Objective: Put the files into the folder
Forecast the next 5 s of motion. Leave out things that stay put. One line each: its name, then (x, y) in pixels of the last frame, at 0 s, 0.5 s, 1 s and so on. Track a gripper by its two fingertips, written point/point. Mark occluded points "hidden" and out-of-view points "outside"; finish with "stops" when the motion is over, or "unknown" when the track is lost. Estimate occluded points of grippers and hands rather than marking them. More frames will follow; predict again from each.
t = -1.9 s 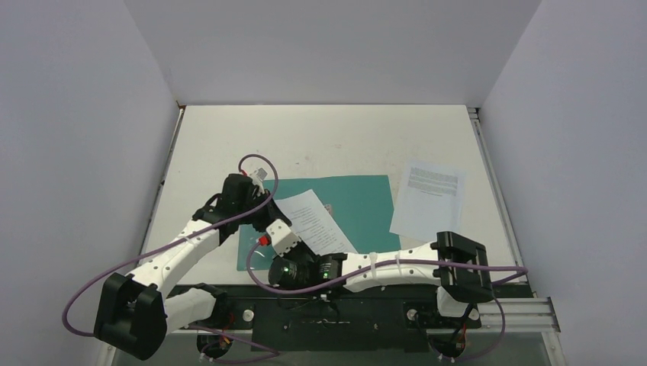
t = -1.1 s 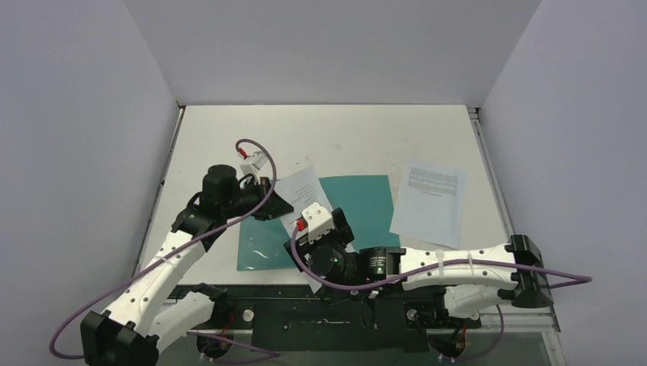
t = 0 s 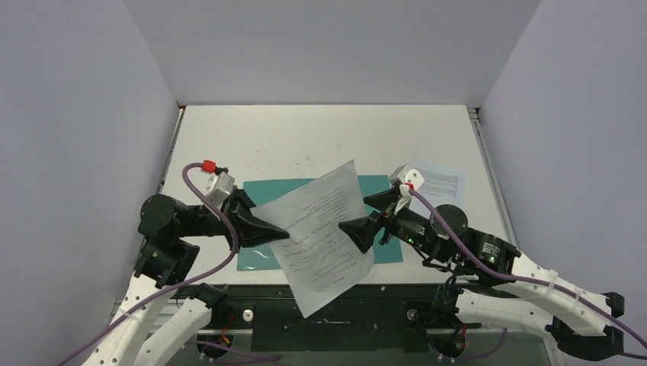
fully printed paper sheet: (317, 235) (322, 224) (327, 214) (328, 202) (311, 185) (305, 174) (301, 172) (297, 181) (294, 190) (292, 198) (288, 205)
robot's left gripper: (290, 230)/(290, 232) (287, 231)/(287, 233) (289, 222)/(288, 227) (263, 186)/(283, 199) (244, 209)/(270, 202) (236, 233)/(260, 215) (230, 248)/(250, 225) (232, 248)/(250, 224) (236, 242)/(253, 218) stops
robot's right gripper: (339, 223)/(362, 198) (346, 248)/(352, 224) (343, 242)/(344, 239) (343, 211)/(344, 209) (320, 188)/(322, 186) (311, 178)/(313, 177) (306, 175)/(307, 174) (303, 184)/(305, 183) (300, 194)/(302, 193) (298, 200)/(300, 199) (295, 205)/(297, 205)

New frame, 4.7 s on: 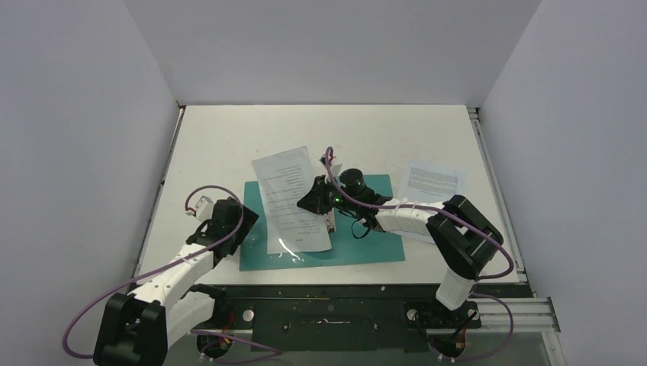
fully printed paper sheet: (291, 201) (286, 208) (282, 213) (286, 212) (287, 217) (286, 220) stops
robot's right gripper: (298, 203)/(299, 203) (292, 209)/(293, 209) (288, 215)/(290, 214) (294, 211)/(296, 211) (297, 215)/(298, 215) (295, 219)/(296, 219) stops

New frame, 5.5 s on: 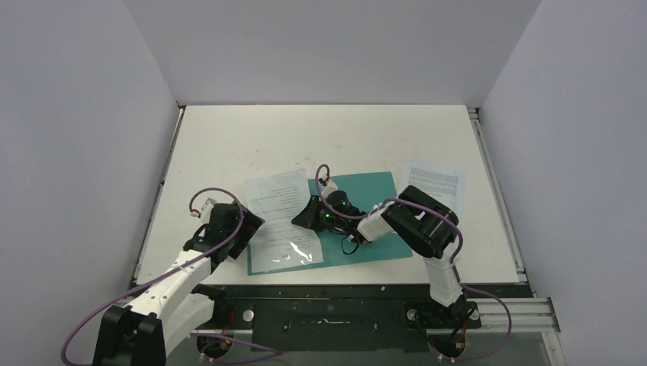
robot's left gripper: (246, 243)/(262, 221) (246, 243)/(262, 221) (246, 243)/(263, 221) (246, 244)/(263, 221) (241, 247)/(259, 224) (246, 221)/(268, 205) (275, 243)/(302, 242) (272, 249)/(298, 250) stops
robot's right gripper: (293, 221)/(295, 221) (293, 221)/(294, 221) (292, 223)/(293, 224) (293, 225)/(295, 226) (300, 216)/(315, 217) (318, 202)/(336, 199) (332, 212)/(348, 208) (332, 216)/(345, 213) (332, 223)/(338, 221) (330, 225)/(334, 224) (333, 228)/(335, 227)

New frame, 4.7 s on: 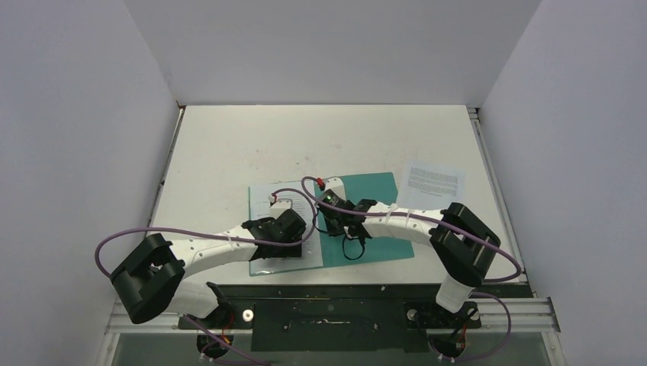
robot's right gripper: (331, 227)/(334, 226) (333, 229)/(335, 228) (335, 229)/(337, 228) (335, 229)/(337, 228) (337, 229)/(339, 228) (338, 228)/(340, 227) (343, 228)/(345, 227) (345, 225)/(347, 225) (344, 216)/(346, 215) (346, 207)/(348, 207) (350, 229)/(352, 229)

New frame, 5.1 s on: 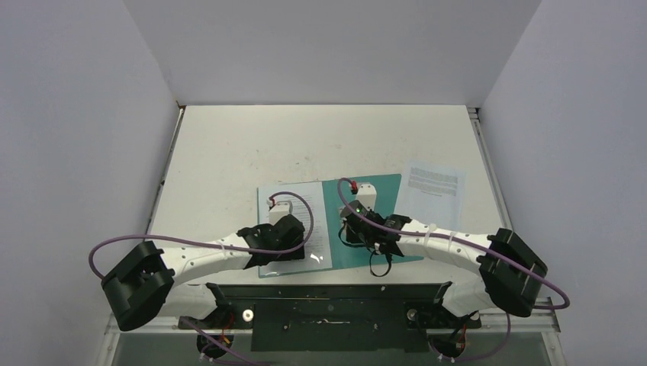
robot's left gripper: (280, 252)/(301, 251) (280, 253)/(300, 253) (279, 254)/(299, 254) (276, 256)/(296, 256) (270, 260)/(290, 259) (298, 221)/(325, 222) (345, 207)/(372, 212) (385, 207)/(411, 213) (389, 217)/(414, 224) stops
robot's right gripper: (348, 230)/(350, 230) (343, 224)/(345, 224) (339, 205)/(341, 205) (339, 197)/(342, 198) (361, 182)/(371, 184) (396, 187)/(424, 196) (436, 194)/(461, 212) (457, 212)/(477, 235) (445, 216)/(463, 238) (436, 207)/(454, 229) (440, 215)/(445, 221)

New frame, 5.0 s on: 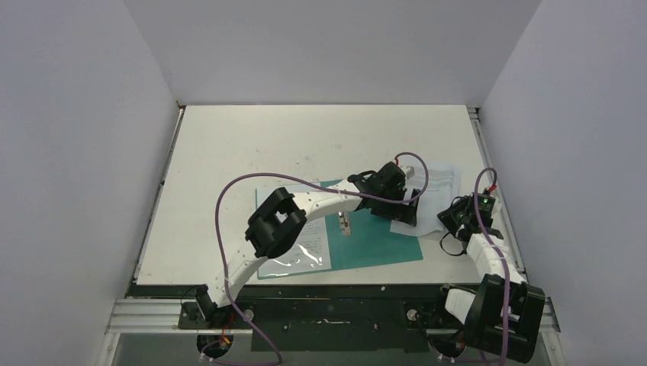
half-printed paper sheet: (426, 199) (423, 179) (421, 158) (388, 141) (338, 146) (331, 153) (330, 161) (330, 169) (330, 180) (329, 194) (326, 196)
robot's left gripper: (391, 218)/(415, 225) (377, 212)/(402, 218) (351, 179)/(375, 178) (323, 174)/(337, 166) (310, 174)/(314, 164) (310, 168)/(305, 161) (307, 166)/(307, 166) (308, 175)/(308, 175) (307, 188)/(307, 188) (305, 201)/(304, 202) (299, 208)/(298, 209)
robot's right gripper: (440, 215)/(445, 221) (444, 202)/(447, 204) (435, 170)/(438, 172) (391, 152)/(394, 153) (351, 157)/(353, 157) (348, 162)/(349, 162) (353, 172)/(354, 171) (356, 186)/(370, 178) (373, 195)/(394, 180) (363, 214)/(372, 190) (363, 219)/(369, 193)

